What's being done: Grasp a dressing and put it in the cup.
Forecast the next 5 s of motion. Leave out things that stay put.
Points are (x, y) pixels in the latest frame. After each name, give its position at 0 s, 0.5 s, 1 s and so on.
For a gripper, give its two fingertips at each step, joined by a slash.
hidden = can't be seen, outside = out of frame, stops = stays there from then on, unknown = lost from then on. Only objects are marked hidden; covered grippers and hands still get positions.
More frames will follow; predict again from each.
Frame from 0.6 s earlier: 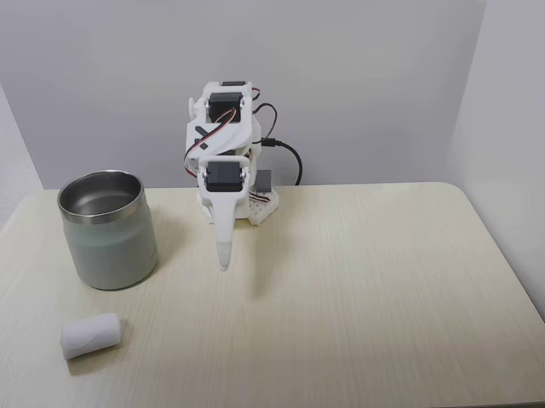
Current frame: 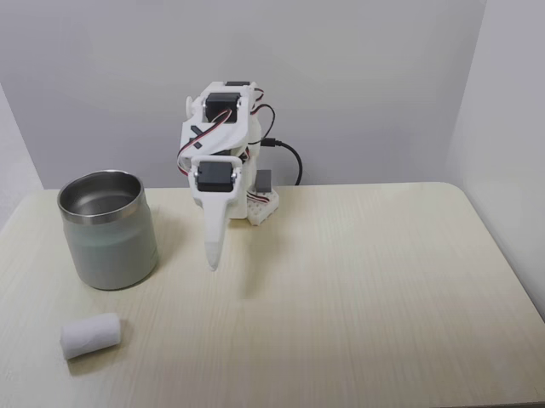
white dressing roll: (90, 336) (90, 336) (90, 336) (90, 336) (90, 336) (90, 336) (90, 336) (91, 333) (95, 309) (88, 246) (81, 184)
white robot gripper: (213, 270)/(214, 266) (192, 234)/(194, 233) (171, 198)/(175, 199) (151, 161)/(156, 166) (110, 239)/(120, 225) (69, 317)/(84, 284) (73, 356)/(86, 315) (92, 361)/(99, 325) (96, 325)/(99, 302) (89, 263)/(93, 242) (83, 201)/(86, 182)

